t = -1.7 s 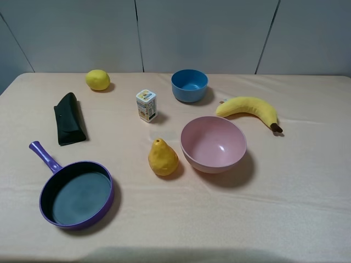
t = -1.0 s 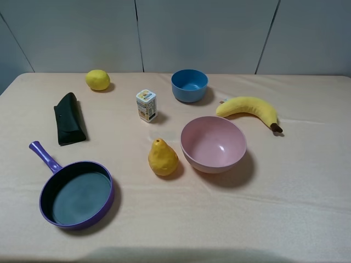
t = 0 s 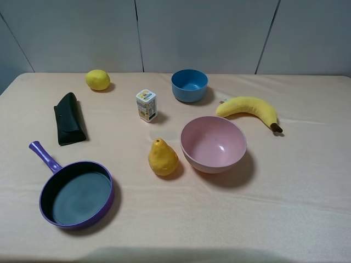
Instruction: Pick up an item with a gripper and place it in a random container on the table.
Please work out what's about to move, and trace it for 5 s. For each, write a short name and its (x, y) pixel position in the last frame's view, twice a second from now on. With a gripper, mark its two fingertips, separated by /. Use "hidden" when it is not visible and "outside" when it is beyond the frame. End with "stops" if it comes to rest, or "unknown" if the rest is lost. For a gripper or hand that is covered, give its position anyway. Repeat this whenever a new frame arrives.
yellow plush banana: (250, 108) (250, 108) (250, 108) (250, 108) (250, 108) (250, 108) (250, 108) (250, 108) (252, 106) (255, 102) (258, 99)
black robot gripper: outside outside outside (279, 64)/(276, 57) (270, 86)/(268, 80) (261, 109)/(259, 104) (256, 117)/(259, 110) (249, 121)/(262, 109) (249, 118)/(264, 105) (254, 112)/(266, 101) (258, 106)/(269, 96)

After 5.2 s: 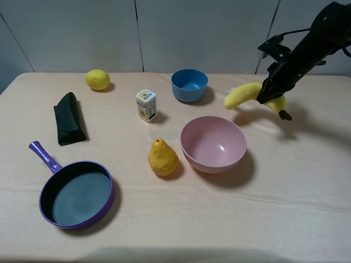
yellow plush banana: (259, 95) (263, 95) (262, 94) (247, 100) (226, 111) (216, 122) (219, 126) stops
black robot gripper: (259, 102)/(270, 94) (264, 103)/(274, 94) (265, 104)/(275, 93) (250, 110)/(261, 98) (231, 121)/(244, 109) (222, 132)/(235, 119) (224, 135)/(238, 122) (221, 141)/(247, 126) (221, 140)/(255, 123) (234, 125)/(269, 107) (260, 116)/(301, 95)

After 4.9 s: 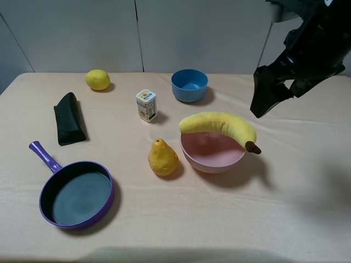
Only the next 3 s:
black robot gripper: (256, 117)/(296, 96) (280, 111)/(326, 91) (331, 151)/(350, 137) outside outside outside outside

